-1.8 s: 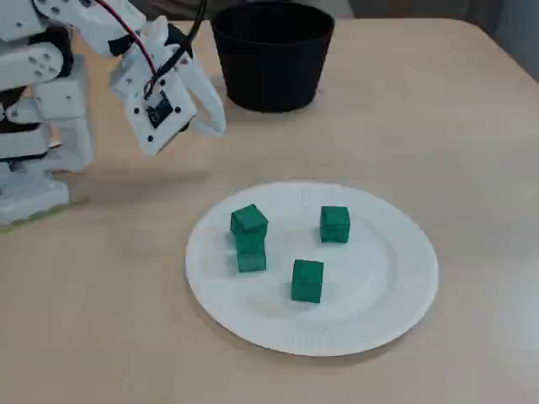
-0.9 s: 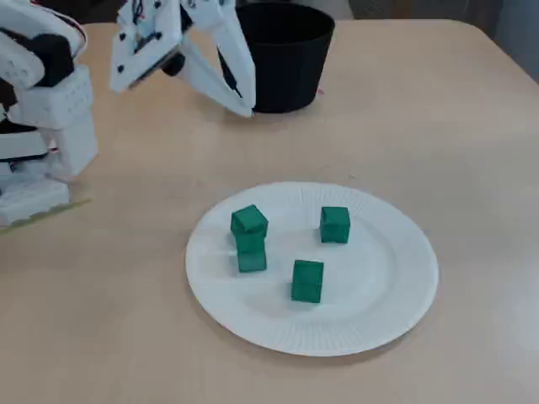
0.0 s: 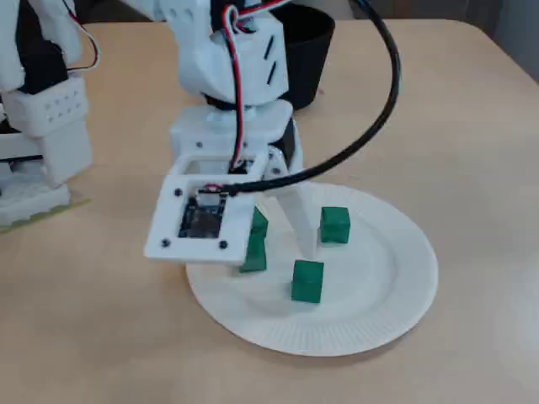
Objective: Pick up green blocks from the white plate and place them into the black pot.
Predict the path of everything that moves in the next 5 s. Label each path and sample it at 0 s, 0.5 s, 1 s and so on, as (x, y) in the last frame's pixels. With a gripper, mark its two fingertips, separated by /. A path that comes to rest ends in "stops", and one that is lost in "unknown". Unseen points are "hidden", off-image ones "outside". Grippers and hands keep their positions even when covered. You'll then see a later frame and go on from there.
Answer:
green block: (307, 281) (307, 281) (311, 276) (314, 271) (379, 91) hidden hidden hidden hidden hidden hidden
white robot gripper: (246, 242)/(311, 258) (259, 266)/(345, 279) (278, 267)/(336, 275) (296, 268)/(327, 271) (367, 111)/(406, 94) outside outside (280, 65)/(284, 58) (270, 167)/(275, 162) (297, 174)/(343, 163) (306, 200)/(354, 194)

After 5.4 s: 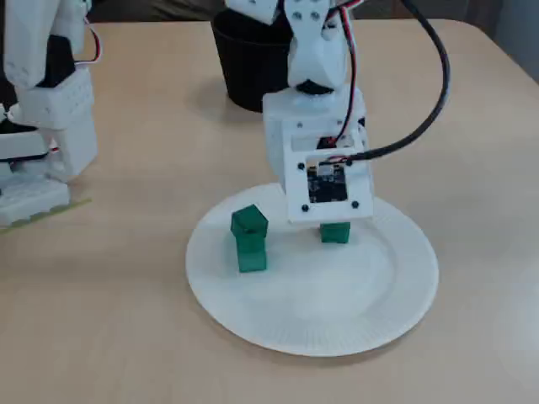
green block: (335, 225) hidden hidden hidden (272, 3) hidden hidden hidden hidden hidden hidden
white robot gripper: (313, 221)/(362, 219) outside outside outside (267, 14)/(292, 4) (277, 25)/(281, 19) (252, 105)/(257, 98) (209, 172)/(224, 170) (203, 201)/(252, 206) (208, 225)/(273, 237) (221, 238)/(289, 244)

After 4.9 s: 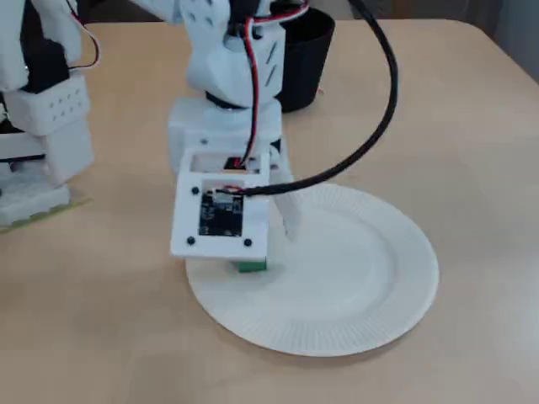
green block: (251, 252) hidden hidden (332, 152) hidden hidden hidden hidden hidden hidden hidden
white robot gripper: (219, 234)/(291, 240) (227, 255)/(281, 263) (285, 203)/(329, 200) (319, 173)/(358, 162) outside outside (289, 46)/(293, 39) (216, 128)/(222, 132) (202, 157)/(233, 185) (202, 191)/(249, 232) (213, 202)/(268, 243)

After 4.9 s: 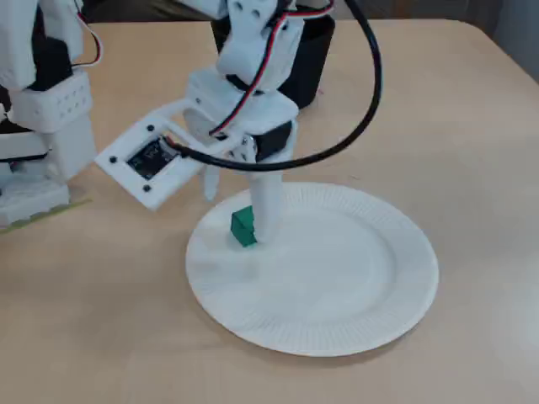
green block: (249, 226) (249, 226) (261, 230) hidden hidden hidden (299, 1) hidden hidden hidden hidden
white robot gripper: (210, 199)/(264, 243) (227, 210)/(281, 243) (246, 218)/(281, 241) outside outside outside outside outside outside outside (229, 144)/(232, 140)

